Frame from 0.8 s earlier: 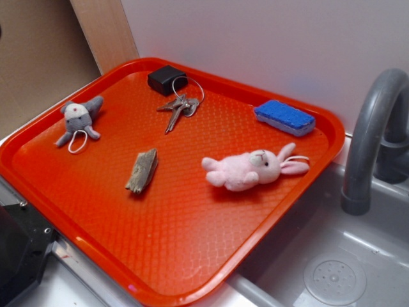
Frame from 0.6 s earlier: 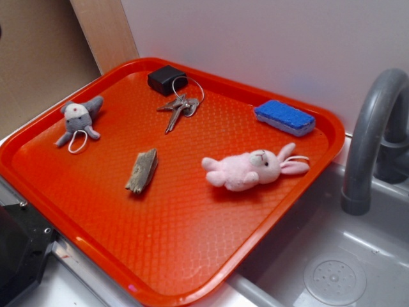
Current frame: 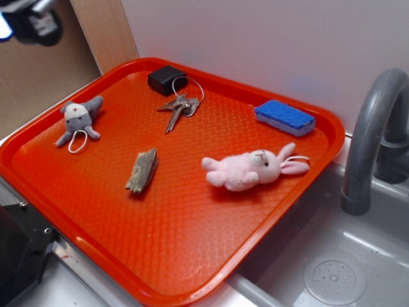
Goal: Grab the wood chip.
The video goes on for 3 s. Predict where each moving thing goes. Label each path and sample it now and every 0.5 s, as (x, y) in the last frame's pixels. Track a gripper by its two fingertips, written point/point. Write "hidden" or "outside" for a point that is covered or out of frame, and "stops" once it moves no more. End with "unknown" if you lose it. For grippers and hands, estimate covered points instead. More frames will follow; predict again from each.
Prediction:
brown wood chip: (142, 171) (142, 171) (142, 171) (142, 171) (123, 173) (102, 165) (100, 136)
robot's right gripper: (8, 27)/(44, 29) (76, 86)/(130, 88) (108, 131)/(155, 141) (125, 148)/(166, 159) (158, 163)/(185, 169) (126, 146)/(145, 154) (127, 83)/(148, 91)

